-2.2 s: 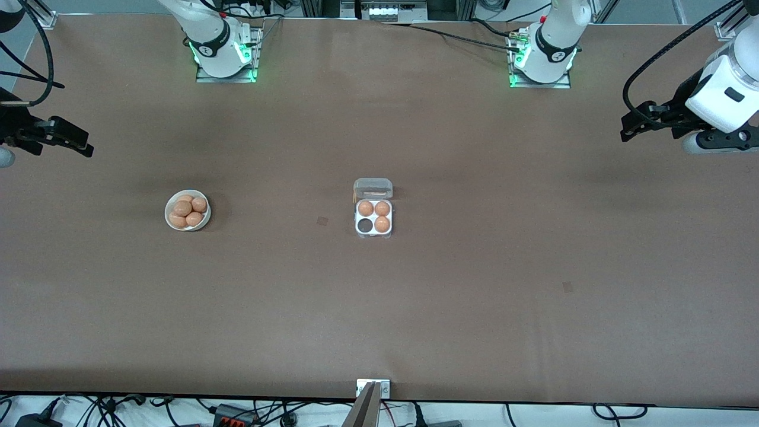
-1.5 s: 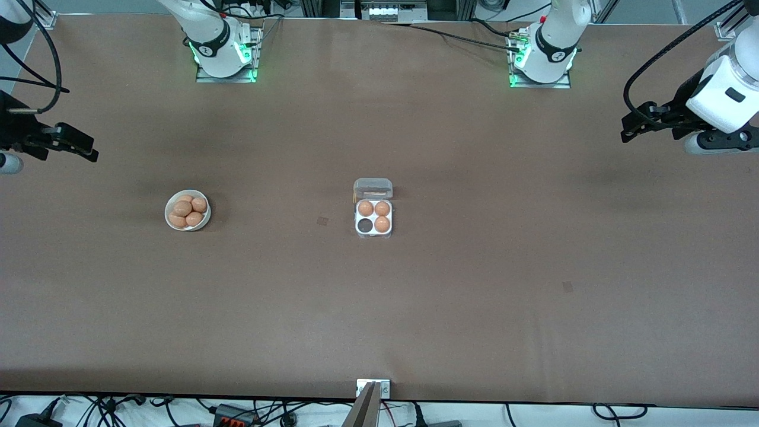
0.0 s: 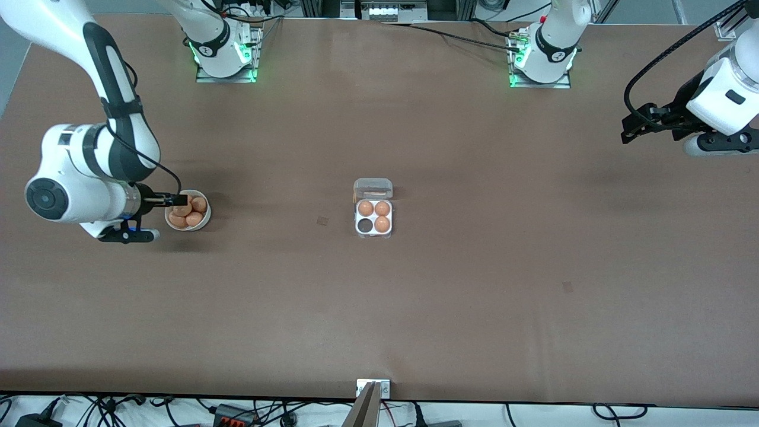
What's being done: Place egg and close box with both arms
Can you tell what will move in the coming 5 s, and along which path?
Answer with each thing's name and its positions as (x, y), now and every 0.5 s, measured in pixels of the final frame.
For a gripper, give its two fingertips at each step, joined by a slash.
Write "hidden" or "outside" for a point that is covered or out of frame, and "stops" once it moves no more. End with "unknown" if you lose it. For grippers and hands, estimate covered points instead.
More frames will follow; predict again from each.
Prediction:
brown egg: (181, 209) (181, 209) (181, 209) (181, 209) (180, 210) (173, 214) (227, 220) (277, 224) hidden hidden hidden
robot's right gripper: (151, 200)/(184, 200) (159, 206)/(190, 207) (166, 208)/(189, 209) (170, 209)/(186, 209) (171, 210)/(185, 210) (160, 215)/(175, 216) (204, 231)/(221, 227) (279, 243)/(295, 237) (330, 227)/(346, 222) (352, 229)/(366, 225) (352, 229)/(366, 225)

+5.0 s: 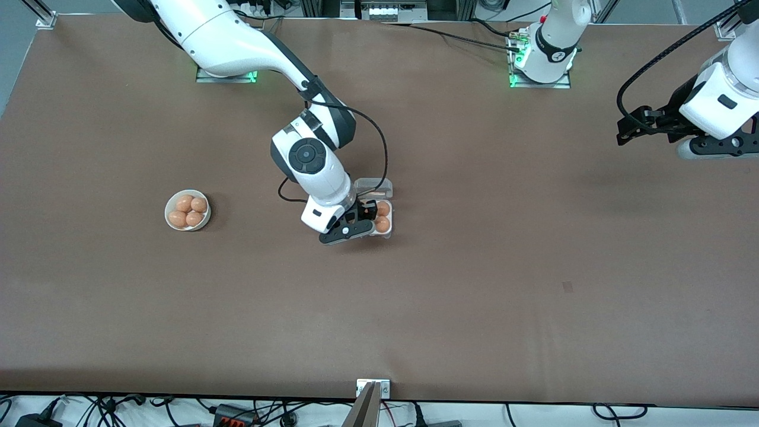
robot's left gripper: (620, 141)/(667, 139) (617, 145)/(663, 143) (617, 146)/(663, 144) (617, 148)/(663, 146) (616, 148)/(662, 146) (616, 148)/(662, 146) (614, 148)/(654, 147) (603, 144)/(610, 144) (522, 128)/(522, 128) (446, 121)/(446, 121) (395, 133)/(395, 133)
robot's right gripper: (351, 229)/(366, 225) (354, 227)/(369, 223) (345, 231)/(373, 225) (292, 232)/(329, 229) (193, 223)/(235, 223) (109, 219)/(152, 225) (30, 192)/(79, 196) (37, 170)/(85, 173) (43, 161)/(91, 165) stops

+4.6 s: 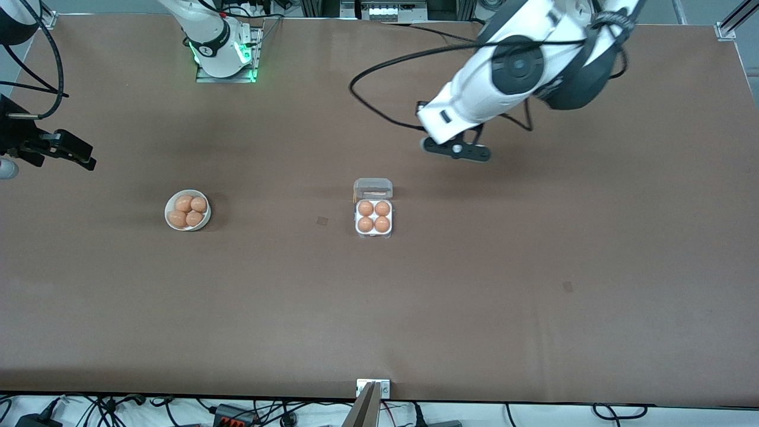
robot's left gripper: (434, 124)/(435, 124) (389, 140)/(390, 140) (381, 153)/(381, 153) (373, 157)/(373, 158) (378, 171)/(378, 171) (370, 185)/(370, 185) (372, 198)/(372, 198) (423, 217)/(424, 217) (498, 209)/(499, 209) (550, 180)/(553, 181) (567, 151)/(571, 152)

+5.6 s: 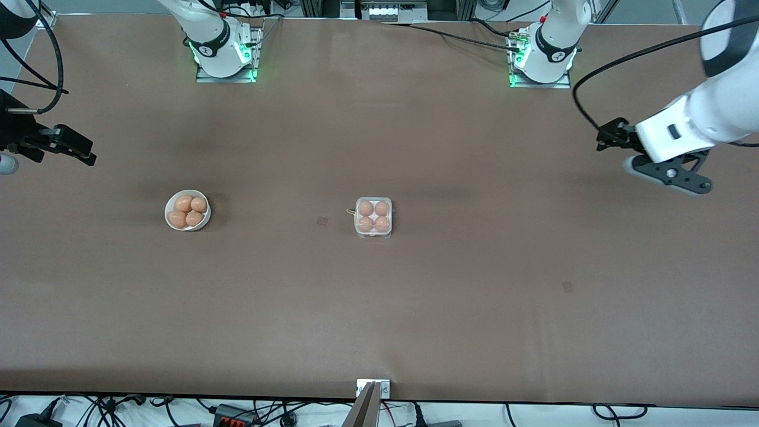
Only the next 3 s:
robot's left gripper: (601, 147)/(641, 161) (612, 148)/(657, 157) (616, 150)/(662, 157) (620, 149)/(667, 155) stops

